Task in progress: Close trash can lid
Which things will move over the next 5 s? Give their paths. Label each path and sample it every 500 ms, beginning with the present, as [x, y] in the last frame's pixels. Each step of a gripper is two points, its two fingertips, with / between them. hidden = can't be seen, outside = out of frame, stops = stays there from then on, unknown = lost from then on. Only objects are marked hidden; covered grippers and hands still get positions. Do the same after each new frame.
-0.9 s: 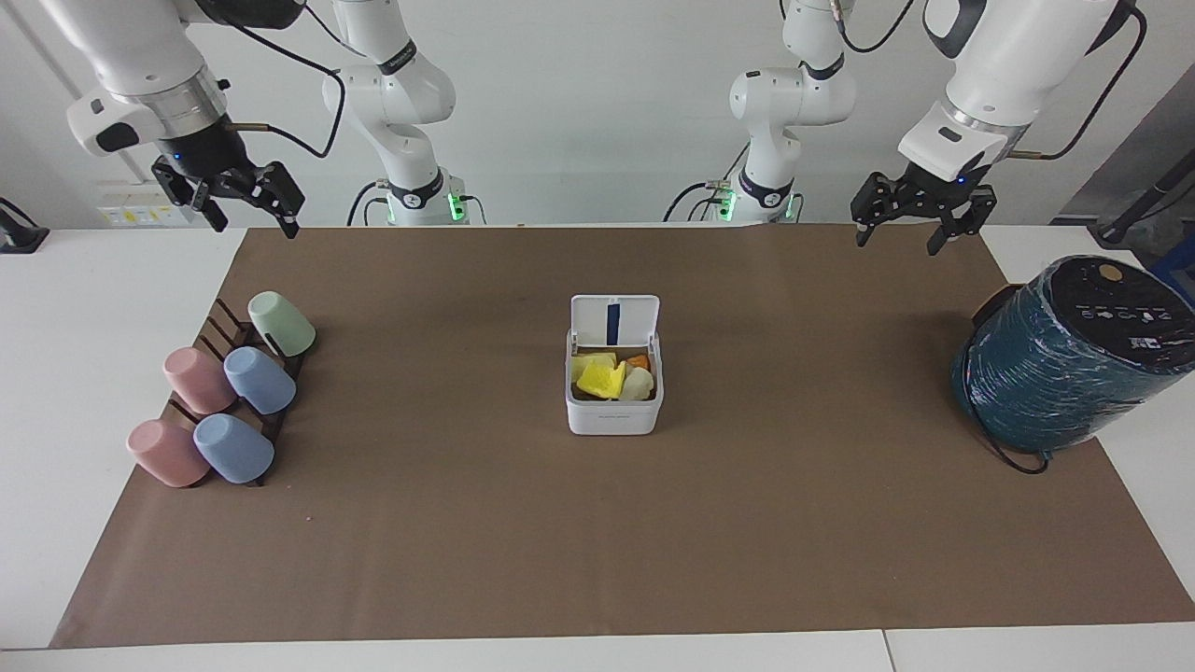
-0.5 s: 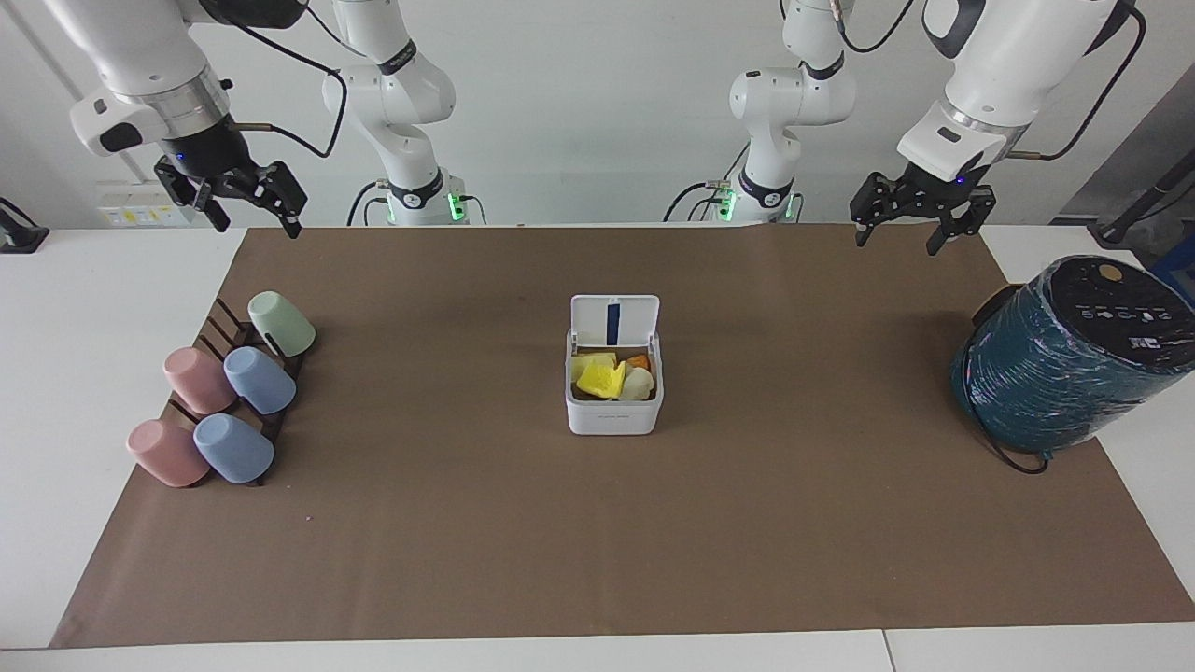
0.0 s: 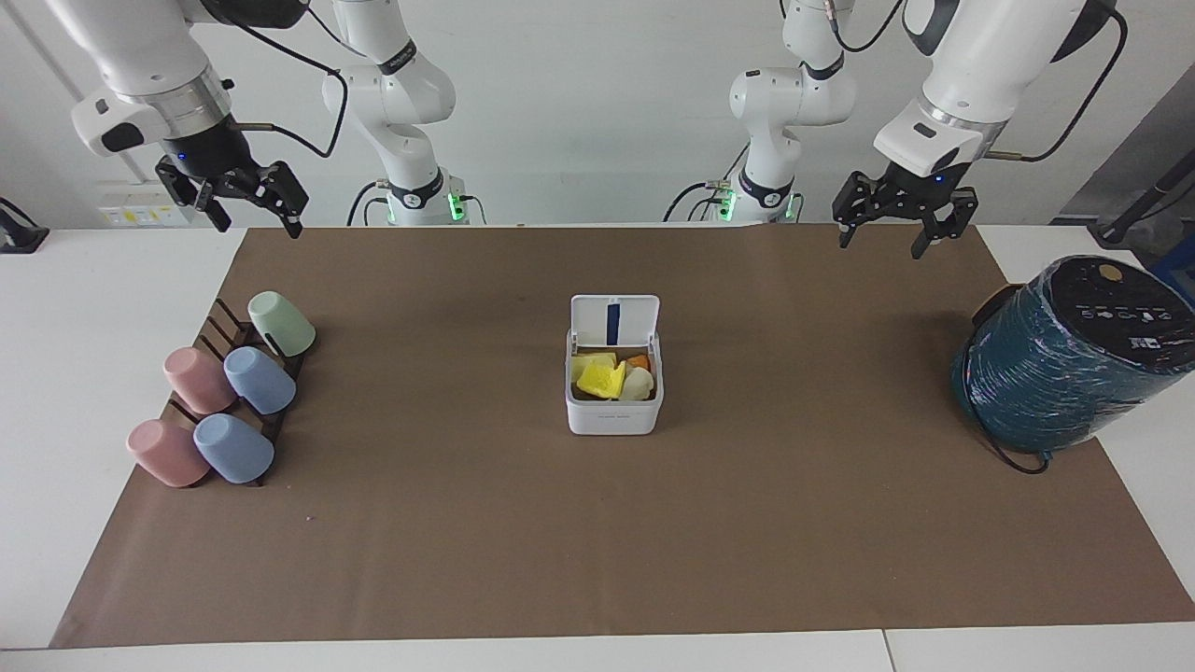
white trash can lid: [614, 321] [614, 321] [614, 321] [614, 321] [614, 326] [612, 341] [612, 359] stops
right gripper: [842, 248]/[915, 258] [754, 259]/[824, 272] [684, 270]/[722, 278] [645, 285]/[652, 286] [629, 306]/[632, 306] [621, 347]/[625, 347] [614, 386]/[618, 386] [613, 400]/[616, 400] [633, 376]/[640, 376] [691, 353]/[712, 357] [743, 339]/[800, 346]

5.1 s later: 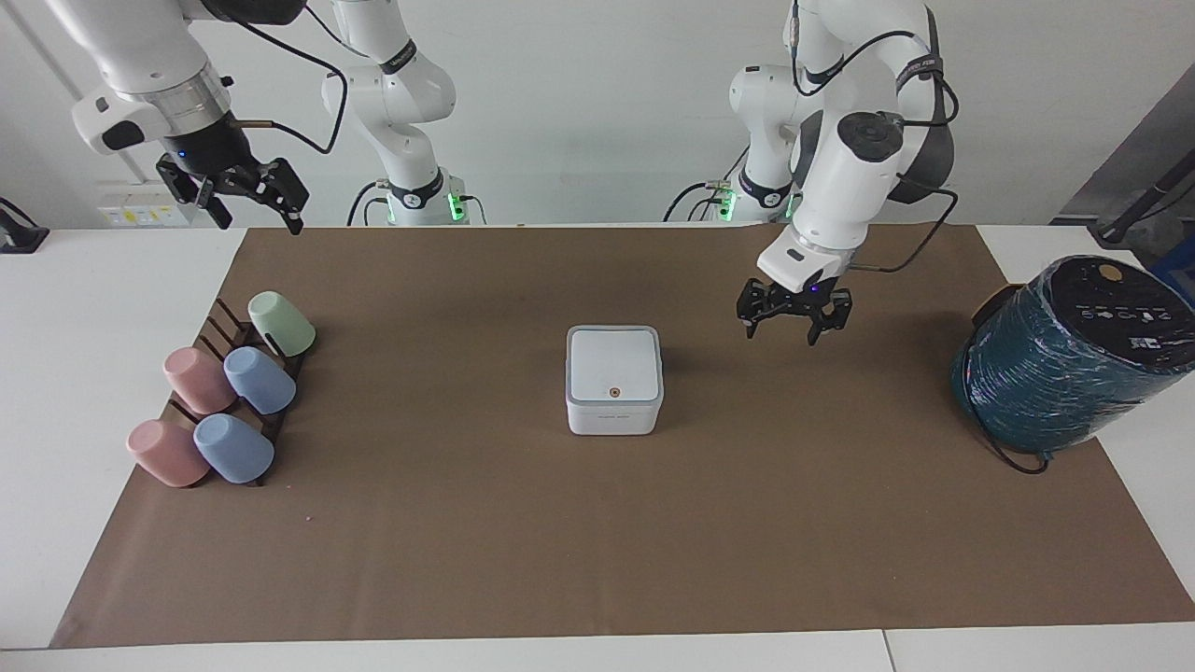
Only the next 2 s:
right gripper: [749, 338]/[810, 345] [845, 314]/[916, 318] [902, 270]/[975, 274] [889, 241]/[962, 246] [891, 241]/[964, 246]

